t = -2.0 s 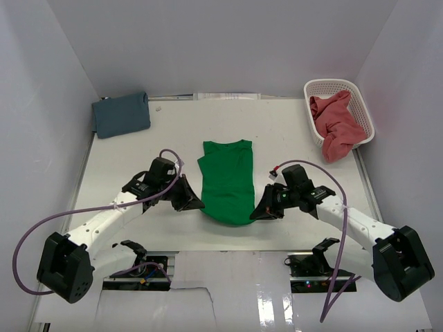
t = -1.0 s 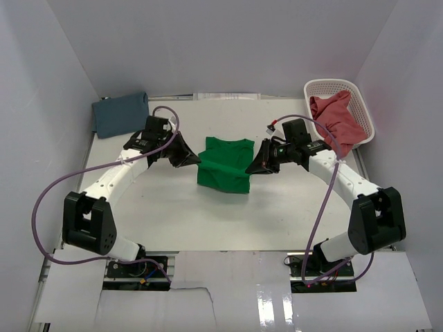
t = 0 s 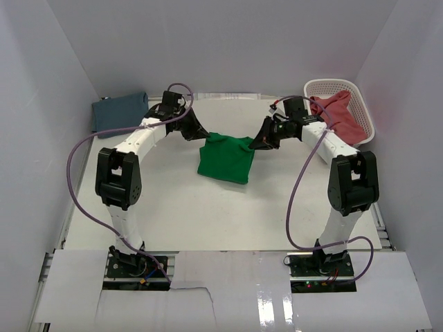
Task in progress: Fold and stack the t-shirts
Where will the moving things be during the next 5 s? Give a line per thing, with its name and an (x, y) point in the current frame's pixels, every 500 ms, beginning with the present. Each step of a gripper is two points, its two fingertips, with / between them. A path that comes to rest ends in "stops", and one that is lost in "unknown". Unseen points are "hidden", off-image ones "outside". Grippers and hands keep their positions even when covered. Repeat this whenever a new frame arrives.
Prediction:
green t-shirt: (226, 158) (227, 149) (227, 149) (228, 149) (228, 149) (228, 149) (229, 149) (228, 146) (226, 154) (227, 160) (226, 162)
robot's left gripper: (209, 136)/(209, 136) (211, 123)/(211, 123) (211, 127)/(211, 127) (209, 122)/(220, 114) (213, 115)/(221, 113) (225, 126)/(225, 126) (226, 134)/(226, 134) (226, 130)/(226, 130) (215, 142)/(215, 142) (213, 149)/(213, 149) (211, 143)/(211, 143)
robot's right gripper: (249, 148)/(249, 148) (251, 138)/(251, 138) (251, 136)/(251, 136) (251, 132)/(259, 139) (254, 138)/(255, 139) (239, 135)/(239, 135) (236, 134)/(236, 134) (237, 134)/(237, 134) (230, 138)/(230, 138) (228, 139)/(229, 140) (228, 137)/(228, 137)

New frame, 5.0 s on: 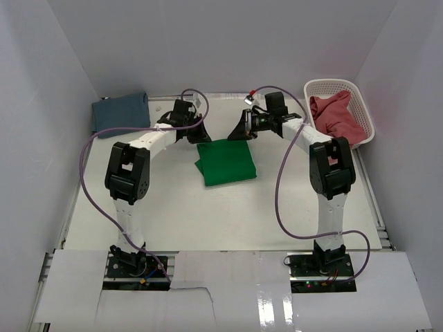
green t-shirt: (226, 162) (226, 161) (226, 161) (226, 161) (226, 161) (226, 161) (229, 162) (230, 162) (210, 147) (193, 125) (180, 119)
robot's left gripper: (211, 141)/(211, 141) (213, 137)/(213, 137) (214, 139)/(214, 139) (210, 144)/(212, 143) (194, 156)/(208, 151) (196, 158)/(209, 153) (205, 158)/(211, 155) (210, 158)/(210, 158) (189, 140)/(189, 140) (175, 115)/(175, 115) (159, 109)/(159, 109)
robot's right gripper: (227, 139)/(227, 139) (226, 180)/(226, 180) (226, 183)/(226, 183) (227, 176)/(227, 176) (226, 166)/(236, 168) (231, 163)/(240, 166) (237, 162)/(246, 165) (243, 157)/(252, 160) (246, 159)/(254, 163) (247, 164)/(255, 167) (247, 164)/(256, 168)

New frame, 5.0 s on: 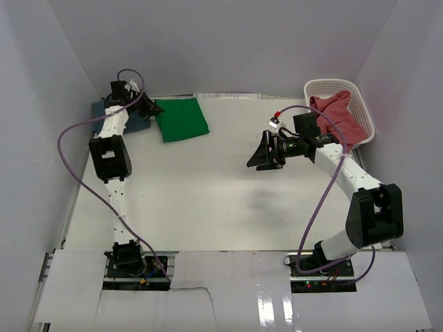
green t-shirt: (181, 120) (169, 111) (144, 106) (132, 106) (133, 110) (130, 110) (128, 109) (124, 107) (123, 107) stops
robot's left gripper: (163, 110)/(163, 110) (151, 98)/(151, 98) (129, 93)/(129, 93) (114, 100)/(114, 100) (113, 113)/(113, 113) (108, 107)/(108, 107) (105, 104)/(105, 104) (101, 100)/(101, 100) (99, 100)/(99, 100) (96, 101)/(96, 101) (94, 102)/(101, 95)
robot's right gripper: (247, 164)/(256, 168) (247, 166)/(256, 171) (247, 168)/(256, 172) (247, 173)/(256, 178) (246, 174)/(255, 180) (244, 175)/(254, 180) (243, 175)/(252, 181) stops

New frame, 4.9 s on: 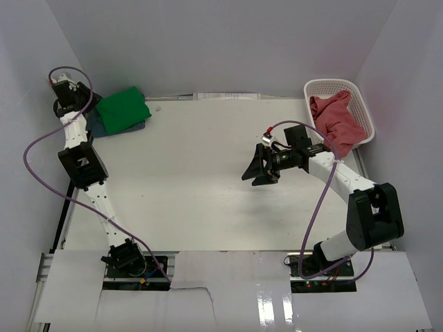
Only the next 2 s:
robot's left gripper: (94, 102)/(100, 96) (102, 105)/(111, 97) (122, 114)/(140, 104) (126, 141)/(146, 133) (119, 151)/(141, 142)
robot's right gripper: (242, 178)/(251, 184) (241, 178)/(251, 183) (243, 171)/(253, 174) (245, 170)/(255, 170) (246, 175)/(256, 175)

